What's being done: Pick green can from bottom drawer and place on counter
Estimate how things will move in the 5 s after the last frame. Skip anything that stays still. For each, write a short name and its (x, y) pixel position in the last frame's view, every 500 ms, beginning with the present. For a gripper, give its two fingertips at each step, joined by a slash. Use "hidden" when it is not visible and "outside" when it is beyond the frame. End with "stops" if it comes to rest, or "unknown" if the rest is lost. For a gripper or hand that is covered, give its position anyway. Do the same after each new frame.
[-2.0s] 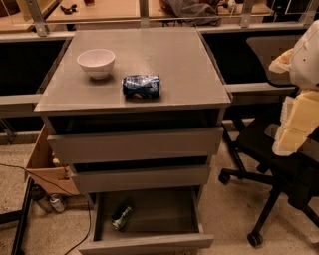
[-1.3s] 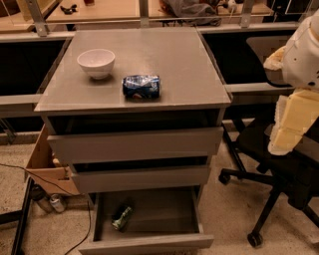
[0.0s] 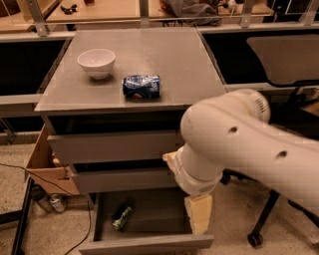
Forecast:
robot gripper: (164, 157)/(197, 233) (145, 181)/(178, 247) (130, 198)/(164, 253) (128, 194)/(162, 249) (125, 193)/(158, 245) (115, 190)/(149, 232) (110, 188)/(143, 223) (105, 194)/(137, 222) (102, 201)/(136, 224) (104, 204)/(136, 224) (106, 207)/(137, 226)

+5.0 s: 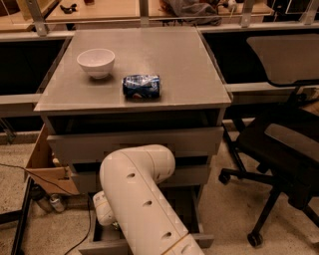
green can: (122, 216) (122, 216) hidden hidden hidden hidden hidden hidden (135, 225) (141, 227) (148, 228)
robot gripper: (106, 207)/(137, 226) (107, 209)/(136, 226) (109, 210)/(136, 225) (114, 212)/(131, 221) (117, 213)/(130, 220) (119, 213)/(132, 220) (122, 213)/(135, 220) (126, 215)/(139, 223) (129, 220)/(143, 228) (135, 221)/(149, 229) (142, 223)/(156, 231)

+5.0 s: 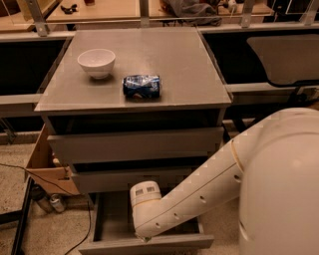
green can: (148, 228) (159, 198) (162, 171) (164, 146) (169, 127) (174, 105) (182, 84) (183, 76) (181, 72) (180, 69) (180, 68)
robot gripper: (142, 223)/(156, 231) (152, 192)/(167, 202) (155, 164)/(169, 176) (158, 139)/(172, 152) (162, 120)/(175, 133) (167, 98)/(179, 112) (175, 77)/(186, 91) (176, 70)/(188, 82) (175, 66)/(187, 78) (175, 62)/(186, 74) (175, 61)/(186, 72)

